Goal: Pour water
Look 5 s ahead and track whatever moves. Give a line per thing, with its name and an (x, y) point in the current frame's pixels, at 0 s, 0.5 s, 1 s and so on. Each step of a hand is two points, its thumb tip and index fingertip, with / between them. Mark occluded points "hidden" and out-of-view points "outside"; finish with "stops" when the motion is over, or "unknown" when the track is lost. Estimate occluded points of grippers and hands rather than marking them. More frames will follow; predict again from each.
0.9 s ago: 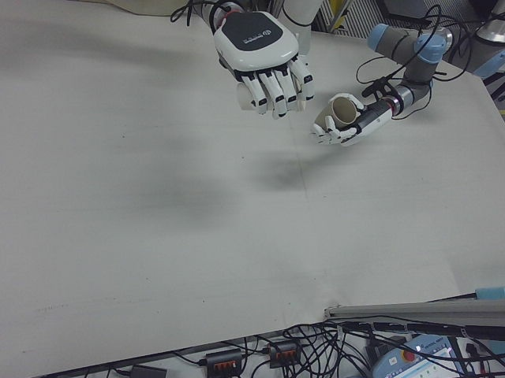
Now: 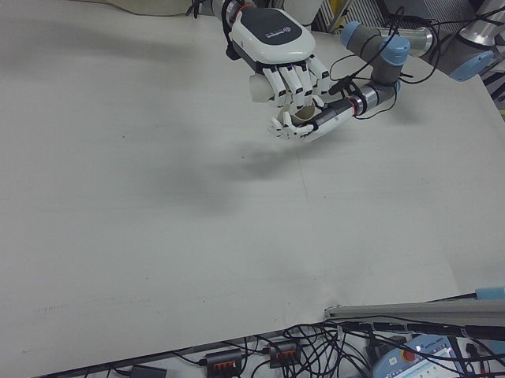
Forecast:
white paper cup: (283, 87) (279, 74) (274, 61) (266, 58) (219, 83) (170, 114) (141, 213) (136, 252) (144, 260) stops
brown paper cup: (297, 113) (296, 113) (295, 113) (301, 117) (363, 159) (427, 201) (472, 208) hidden hidden hidden hidden
left robot hand: (309, 74)/(324, 92) (307, 60)/(324, 77) (305, 46)/(323, 61) (299, 43)/(317, 56) (253, 70)/(245, 99) (208, 98)/(173, 143) outside outside outside outside outside
right robot hand: (294, 97)/(286, 113) (293, 96)/(285, 115) (292, 96)/(283, 116) (297, 101)/(289, 120) (356, 143)/(356, 165) (418, 186)/(425, 211) (462, 195)/(474, 218) outside outside outside outside

